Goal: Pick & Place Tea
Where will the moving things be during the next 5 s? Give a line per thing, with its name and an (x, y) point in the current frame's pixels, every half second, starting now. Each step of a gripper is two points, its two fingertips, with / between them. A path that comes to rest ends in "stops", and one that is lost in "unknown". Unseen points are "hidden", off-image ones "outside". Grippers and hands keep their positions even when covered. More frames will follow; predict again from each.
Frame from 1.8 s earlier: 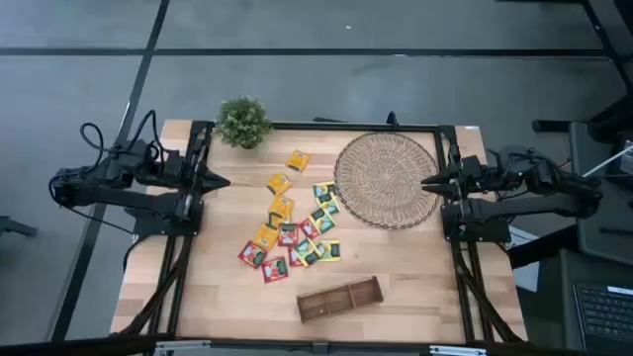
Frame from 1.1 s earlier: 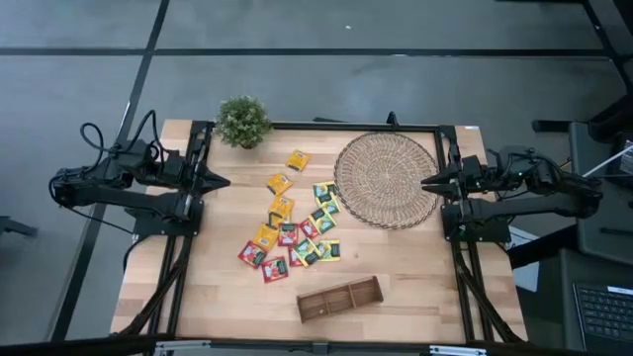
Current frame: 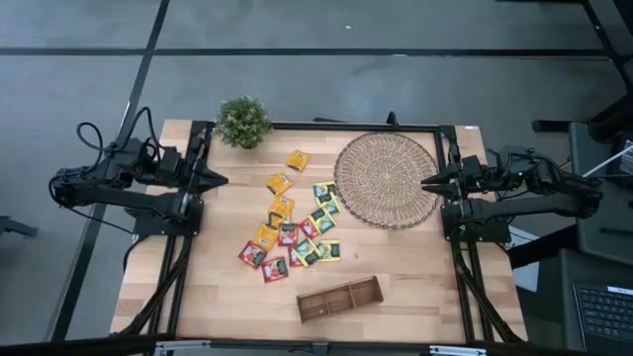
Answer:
robot's left gripper: (230, 181)/(229, 182) (240, 184)/(240, 185) (263, 181)/(263, 182) (269, 193)/(269, 193) (282, 201)/(282, 201) (299, 211)/(299, 211) (302, 207)/(302, 207) (307, 213)/(307, 213) (308, 215)/(308, 215) (308, 217)/(309, 219) (308, 208)/(311, 210)
robot's right gripper: (420, 188)/(419, 184) (420, 188)/(419, 183) (415, 176)/(414, 171) (372, 192)/(372, 187) (353, 208)/(354, 205) (342, 215)/(342, 215) (334, 222)/(334, 222) (332, 224)/(332, 223) (331, 227)/(332, 226) stops

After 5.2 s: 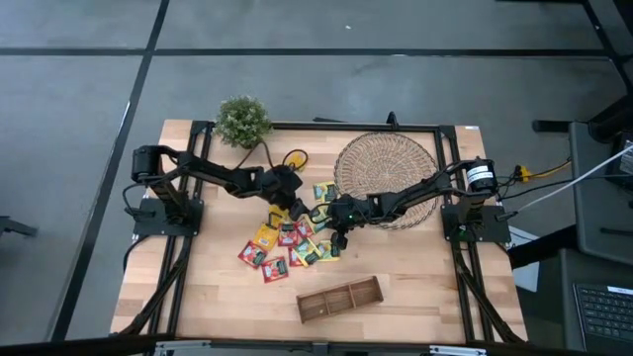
green and yellow tea packet: (319, 221) (318, 220) (318, 218) (317, 217) (318, 214) (318, 212) (315, 218) (313, 219) (315, 220) (319, 226) (328, 251)
robot's left gripper: (307, 210)/(309, 212) (304, 217)/(306, 219) (307, 216)/(308, 218) (309, 217)/(309, 217) (307, 213)/(308, 213) (310, 208)/(310, 208) (307, 213)/(307, 214) (305, 214)/(306, 215) (307, 214)/(307, 214) (311, 221)/(311, 221) (319, 247)/(319, 247)
robot's right gripper: (328, 227)/(328, 226) (326, 226)/(326, 226) (326, 225)/(326, 225) (325, 226)/(326, 222) (325, 222)/(326, 217) (325, 220)/(326, 215) (325, 219)/(326, 214) (326, 221)/(327, 216) (327, 221)/(328, 217) (338, 219)/(340, 215) (358, 215)/(360, 211)

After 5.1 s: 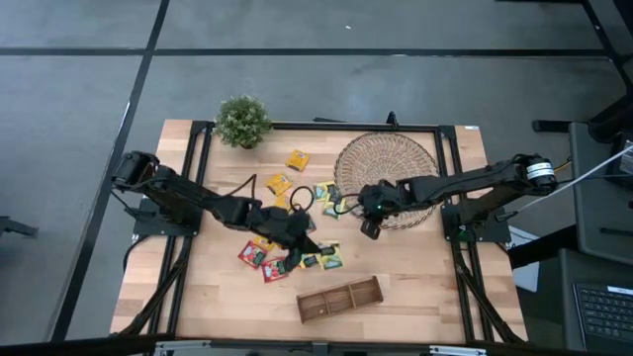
wooden divided box: (339, 299) (339, 299) (339, 299) (339, 299) (339, 299) (339, 299) (339, 299) (342, 297) (357, 287) (371, 279) (374, 278)
green and yellow tea packet: (330, 257) (336, 278) (337, 286) (336, 291) (337, 298) (337, 299) (337, 299) (340, 297) (356, 287) (370, 278) (373, 276)
robot's left gripper: (320, 252)/(320, 252) (329, 279)/(329, 279) (328, 280)/(328, 280) (327, 281)/(327, 281) (325, 280)/(327, 285) (294, 296)/(294, 299) (290, 313)/(290, 313) (298, 312)/(298, 312) (317, 280)/(317, 280) (342, 244)/(342, 244) (318, 247)/(318, 247)
robot's right gripper: (362, 216)/(364, 212) (372, 218)/(374, 213) (374, 221)/(376, 216) (374, 221)/(376, 216) (373, 223)/(375, 218) (378, 242)/(380, 237) (387, 264)/(388, 259) (391, 280)/(392, 274) (392, 281)/(393, 276) (385, 270)/(386, 265) (373, 267)/(374, 262)

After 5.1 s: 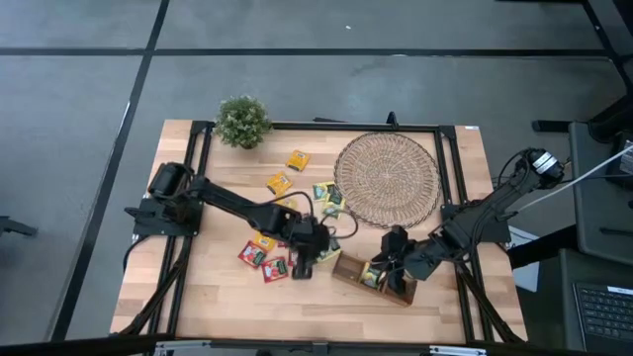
robot's left gripper: (317, 260)/(317, 260) (327, 281)/(327, 281) (335, 270)/(335, 270) (326, 241)/(326, 241) (317, 202)/(317, 202) (322, 197)/(322, 197) (326, 189)/(327, 196) (326, 187)/(328, 194) (324, 191)/(326, 198) (323, 193)/(326, 200) (321, 201)/(324, 207)
robot's right gripper: (371, 268)/(372, 262) (370, 263)/(371, 258) (370, 258)/(371, 253) (360, 233)/(362, 228) (350, 205)/(352, 202) (344, 214)/(344, 214) (337, 220)/(337, 220) (333, 218)/(333, 218) (333, 220)/(333, 220) (333, 226)/(333, 225) (333, 227)/(333, 227)

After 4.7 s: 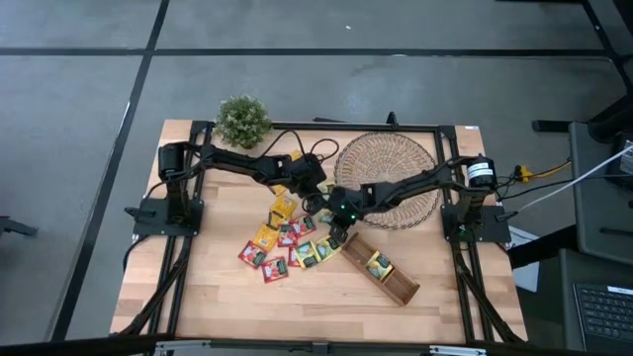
green and yellow tea packet: (329, 213) (328, 215) (327, 216) (327, 216) (326, 215) (319, 219) (319, 219) (328, 231) (336, 244) (368, 263) (372, 263)
robot's left gripper: (323, 197)/(326, 203) (321, 202)/(324, 209) (322, 210)/(325, 216) (326, 213)/(327, 214) (328, 213)/(328, 213) (316, 220)/(316, 220) (320, 219)/(320, 219) (321, 218)/(321, 218) (319, 222)/(318, 227) (317, 232)/(316, 237) (314, 234)/(312, 239)
robot's right gripper: (333, 227)/(333, 227) (332, 229)/(332, 228) (332, 229)/(332, 229) (332, 228)/(332, 228) (328, 229)/(329, 227) (325, 219)/(326, 213) (327, 219)/(329, 214) (329, 222)/(329, 222) (343, 243)/(343, 242) (372, 262)/(372, 262) (387, 262)/(387, 262)

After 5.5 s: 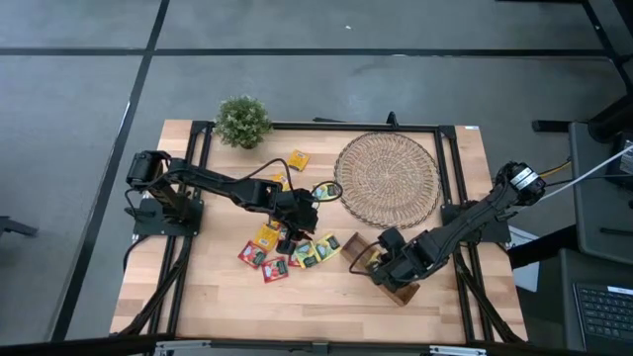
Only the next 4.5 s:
robot's left gripper: (313, 235)/(311, 239) (311, 235)/(310, 240) (306, 234)/(304, 239) (298, 209)/(298, 213) (281, 218)/(281, 222) (294, 211)/(295, 215) (292, 217)/(292, 220) (291, 224)/(291, 225) (293, 223)/(293, 224) (300, 221)/(300, 222)
robot's right gripper: (384, 263)/(385, 262) (381, 259)/(386, 256) (348, 248)/(352, 244) (338, 225)/(340, 219) (318, 228)/(320, 223) (316, 222)/(317, 217) (315, 218)/(317, 213) (315, 220)/(317, 216) (322, 226)/(324, 221) (322, 217)/(326, 211)

